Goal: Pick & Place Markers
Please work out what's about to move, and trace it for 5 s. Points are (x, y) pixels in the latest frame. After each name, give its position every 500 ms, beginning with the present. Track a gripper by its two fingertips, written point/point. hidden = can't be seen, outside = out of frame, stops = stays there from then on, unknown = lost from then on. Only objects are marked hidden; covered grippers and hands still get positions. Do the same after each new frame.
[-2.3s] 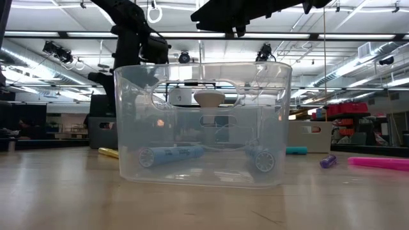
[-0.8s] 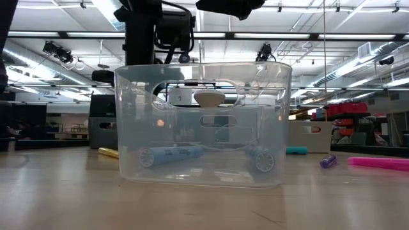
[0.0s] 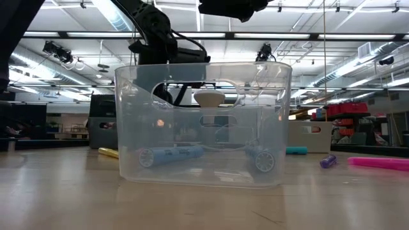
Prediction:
pink marker: hidden hidden hidden hidden (128, 119) (108, 87) (113, 90) (117, 95) (118, 100) hidden hidden
robot's left gripper: (136, 151)/(150, 154) (136, 154)/(150, 156) (144, 156)/(151, 156) (141, 146)/(143, 146) (128, 118)/(130, 118) (108, 90)/(111, 90) (109, 88)/(111, 88) (117, 97)/(119, 97) (114, 106)/(116, 106) (114, 132)/(115, 132) (112, 136)/(119, 137)
robot's right gripper: outside/(199, 9) (201, 5)/(201, 14) (200, 2)/(200, 11) (200, 2)/(199, 10) outside/(198, 6) outside/(198, 5) stops

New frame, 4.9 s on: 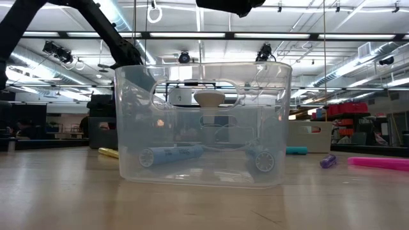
robot's left gripper: (112, 136)/(117, 136) (111, 136)/(122, 137) (116, 123)/(127, 122) (108, 106)/(120, 106) (101, 100)/(115, 101) (96, 91)/(114, 93) (101, 84)/(124, 83) (100, 95)/(124, 94) (104, 123)/(127, 125) (106, 141)/(128, 143) (111, 149)/(134, 150)
robot's right gripper: outside/(197, 3) outside/(197, 4) outside/(197, 5) outside outside/(197, 3) outside outside outside outside outside outside

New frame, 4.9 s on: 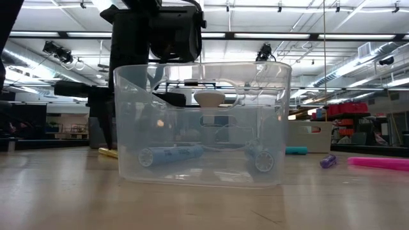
yellow marker: (112, 153) (112, 153) (112, 153) (110, 151) (105, 146) (101, 140) (101, 123) (104, 99) (112, 88) (123, 98) (124, 106)
robot's left gripper: (110, 149)/(133, 150) (104, 150)/(128, 150) (111, 150)/(135, 149) (104, 144)/(127, 143) (97, 157)/(120, 157) (105, 155)/(109, 155) (111, 114)/(114, 114) (107, 89)/(110, 89) (114, 91)/(116, 91) (125, 98)/(126, 98) (120, 100)/(121, 100)

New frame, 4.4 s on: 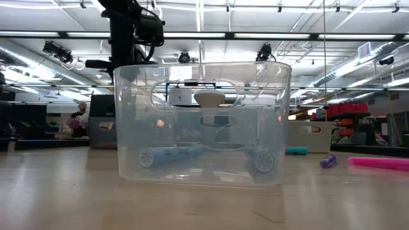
yellow marker: (123, 96) (124, 105) (124, 113) hidden hidden hidden hidden hidden hidden hidden hidden
robot's left gripper: (122, 97)/(124, 97) (119, 100)/(121, 100) (124, 107)/(125, 107) (119, 133)/(121, 133) (118, 137)/(123, 137) (122, 136)/(135, 134) (143, 103)/(153, 98) (160, 59)/(165, 50) (159, 37)/(162, 32) (157, 34)/(148, 23) (127, 71)/(121, 62)

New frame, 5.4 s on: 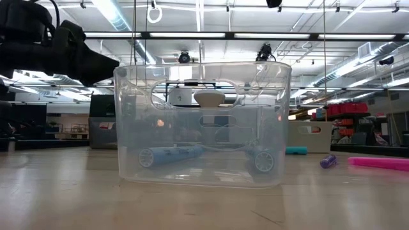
purple marker: (328, 162) (328, 162) (328, 162) (328, 162) (328, 162) (328, 162) (328, 162) (328, 162) (328, 162) (329, 160) (333, 153)
robot's left gripper: (122, 72)/(119, 64) (116, 92)/(116, 87) stops
robot's right gripper: outside outside/(223, 8) (254, 62)/(257, 75) (257, 37)/(271, 55) (288, 49)/(310, 61) (299, 68)/(327, 74) (310, 120)/(345, 126) (301, 160)/(338, 168) (302, 162)/(337, 168) (310, 165)/(340, 168) (327, 165)/(330, 166)

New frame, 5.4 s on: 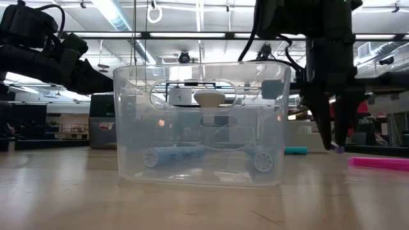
purple marker: (336, 147) (328, 123) (320, 99) (312, 81) (301, 91) (297, 99) (303, 103) (304, 116) hidden hidden hidden
robot's right gripper: (327, 150)/(331, 150) (324, 107)/(328, 107) (336, 70)/(339, 70) (310, 82)/(312, 82) (294, 94)/(296, 93) (296, 100)/(297, 100) (303, 103)/(304, 103) (302, 115)/(303, 115) (305, 132)/(307, 132) (302, 135)/(305, 135) (301, 135)/(306, 135)

